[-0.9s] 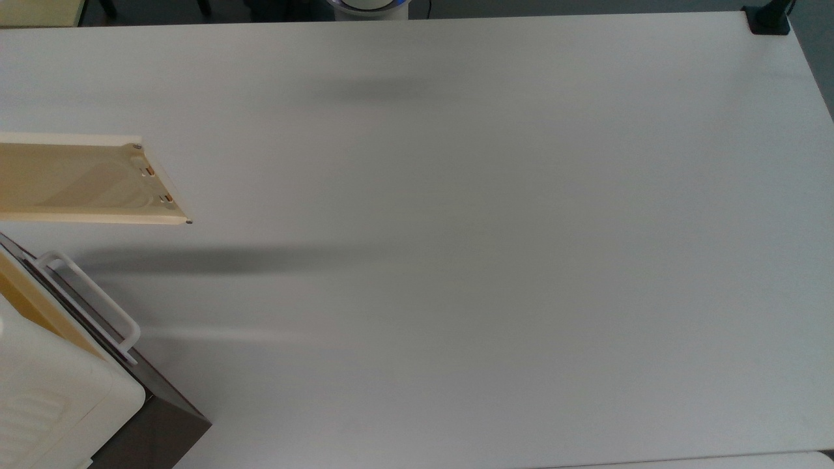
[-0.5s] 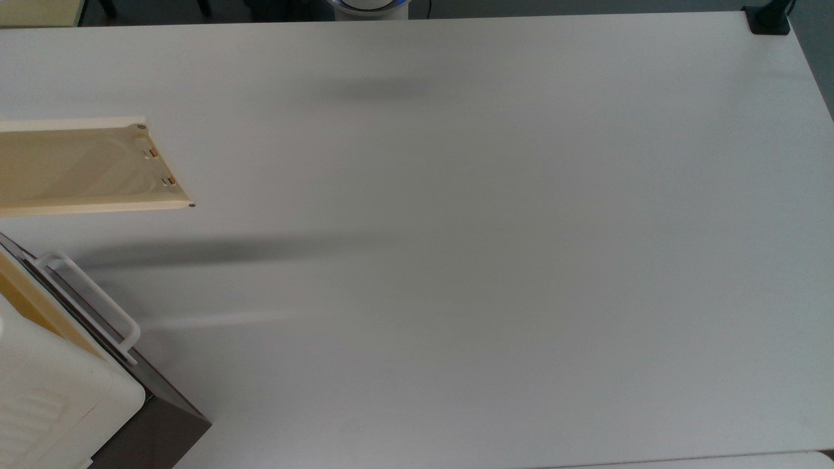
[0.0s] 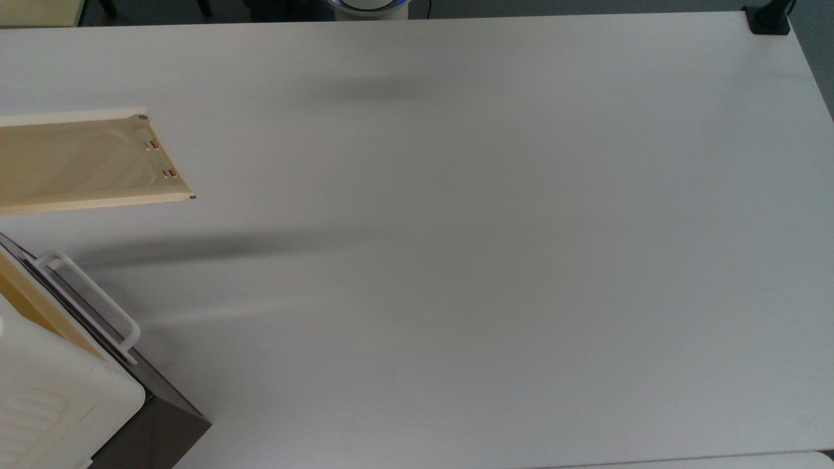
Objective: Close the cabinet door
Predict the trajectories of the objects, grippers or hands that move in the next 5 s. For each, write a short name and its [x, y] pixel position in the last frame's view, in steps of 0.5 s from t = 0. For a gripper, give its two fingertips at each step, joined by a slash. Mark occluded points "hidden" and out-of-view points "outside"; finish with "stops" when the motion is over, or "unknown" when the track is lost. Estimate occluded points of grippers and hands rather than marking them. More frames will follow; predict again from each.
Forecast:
translucent cabinet door: [74, 160] [74, 154] [74, 149] [74, 146] [72, 156] [64, 221] [42, 300] [36, 307] stops
gripper: outside outside [250, 8]/[265, 7] [190, 51]/[191, 51] [147, 130]/[149, 130] [90, 211]/[93, 212] [71, 270]/[74, 271] [42, 300]/[45, 302] [34, 308]/[38, 309] [108, 267]/[113, 268] [273, 121]/[297, 124]

